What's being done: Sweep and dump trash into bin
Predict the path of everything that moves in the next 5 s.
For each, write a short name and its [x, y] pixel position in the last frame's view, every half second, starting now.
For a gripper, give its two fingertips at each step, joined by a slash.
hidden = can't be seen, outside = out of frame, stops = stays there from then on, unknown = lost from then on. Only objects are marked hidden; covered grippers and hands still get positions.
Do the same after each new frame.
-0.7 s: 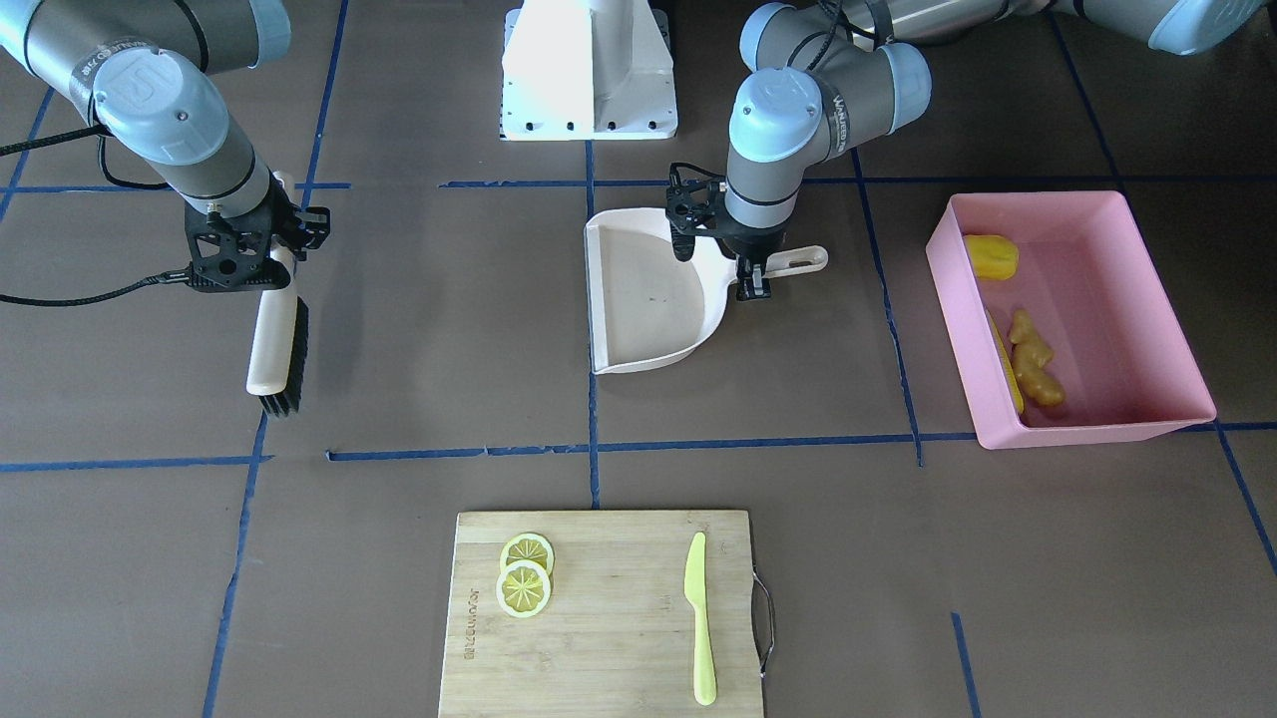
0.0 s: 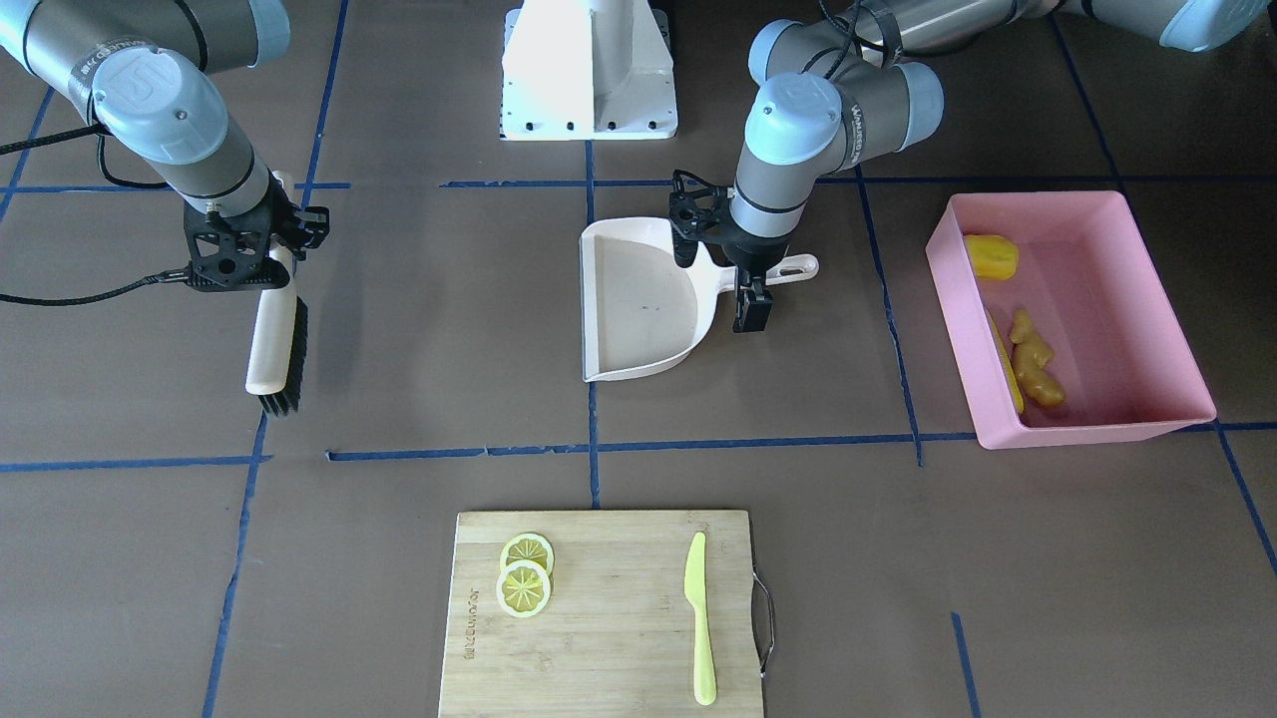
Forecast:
white brush with black bristles: [279, 323] [279, 323] [279, 323] [279, 323] [280, 322] [282, 321] [273, 317] [207, 306] [141, 295] [106, 288] [88, 284]
robot's left gripper: [737, 325]/[730, 278] [771, 297]/[758, 238] [864, 285]/[829, 228] [1009, 291]/[937, 254] [1206, 272]/[1112, 257] outside/[1269, 230] outside stops
robot's right gripper: [303, 254]/[282, 255] [302, 255]/[280, 256] [302, 255]/[280, 256] [303, 255]/[282, 256] [304, 255]/[283, 256] [306, 254]/[284, 255] [308, 253]/[286, 254] [281, 245]/[259, 248] [177, 233]/[156, 235] [117, 238]/[96, 240] [93, 233]/[70, 235]

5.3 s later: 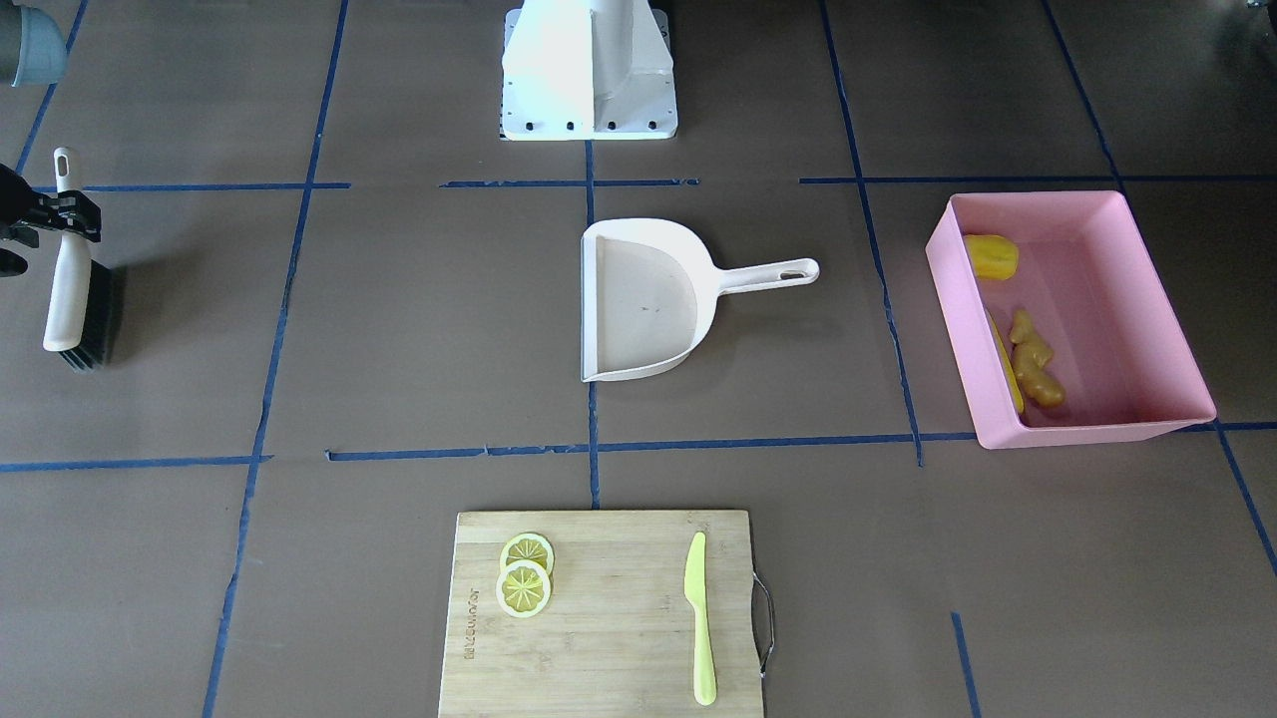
robot's right gripper: [99, 236]/[48, 240] [56, 261]/outside outside outside outside outside stops

